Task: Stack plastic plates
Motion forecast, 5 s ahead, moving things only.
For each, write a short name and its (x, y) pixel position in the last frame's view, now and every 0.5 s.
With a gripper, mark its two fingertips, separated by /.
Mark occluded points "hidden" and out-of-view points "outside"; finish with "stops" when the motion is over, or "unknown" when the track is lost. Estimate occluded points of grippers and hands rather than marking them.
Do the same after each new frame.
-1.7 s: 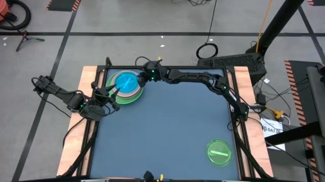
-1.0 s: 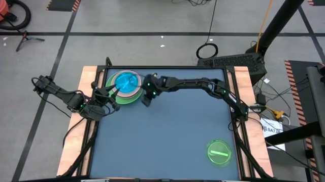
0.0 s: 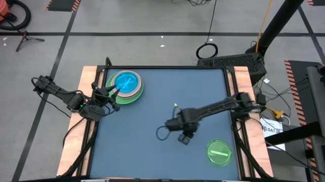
translucent green plastic plate: (219, 153) (219, 153) (219, 153) (218, 152) (214, 151) (210, 150) (208, 143) (208, 143) (208, 143) (206, 140) (199, 130)
robot's right gripper: (192, 134)/(194, 131) (205, 143)/(208, 142) (203, 148)/(207, 147) (205, 151)/(209, 149) (201, 149)/(204, 148) (196, 148)/(197, 148) (195, 147)/(195, 147) (194, 145)/(195, 144) (195, 148)/(199, 146) (195, 147)/(196, 146) (193, 138)/(193, 138)

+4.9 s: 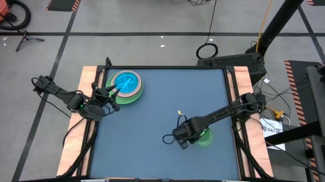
translucent green plastic plate: (201, 133) (190, 116) (179, 98) (166, 82) (146, 76) (137, 77) (132, 80) (126, 82) stops
robot's left gripper: (117, 85)/(120, 88) (117, 85)/(120, 88) (117, 85)/(120, 88) (117, 85)/(120, 88) (116, 84)/(119, 87) (116, 84)/(119, 87) (116, 84)/(119, 87) (116, 84)/(119, 87) (117, 86)/(120, 89) (123, 96)/(125, 100) (126, 102)/(128, 106)
robot's right gripper: (193, 141)/(193, 140) (188, 133)/(188, 133) (181, 117)/(181, 117) (167, 90)/(167, 90) (151, 83)/(151, 83) (146, 84)/(146, 84) (139, 83)/(138, 83) (141, 81)/(140, 79) (144, 93)/(144, 93) (150, 108)/(150, 108) (157, 116)/(157, 116)

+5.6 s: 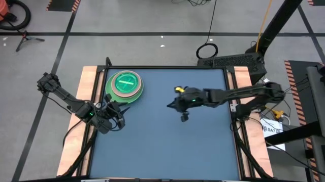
robot's left gripper: (128, 103)/(130, 107) (128, 106)/(129, 111) (127, 103)/(127, 108) (122, 101)/(122, 105) (122, 100)/(122, 104) (126, 104)/(127, 108) (129, 107)/(129, 111) (130, 107)/(130, 111) (130, 102)/(130, 106) (131, 104)/(131, 108) (131, 105)/(131, 109)
robot's right gripper: (166, 106)/(166, 106) (179, 98)/(179, 98) (179, 95)/(179, 95) (181, 92)/(181, 92) (181, 92)/(181, 92) (181, 92)/(181, 92) (180, 95)/(180, 95) (187, 95)/(187, 95) (194, 93)/(194, 93) (202, 97)/(202, 97) (203, 98)/(203, 98)

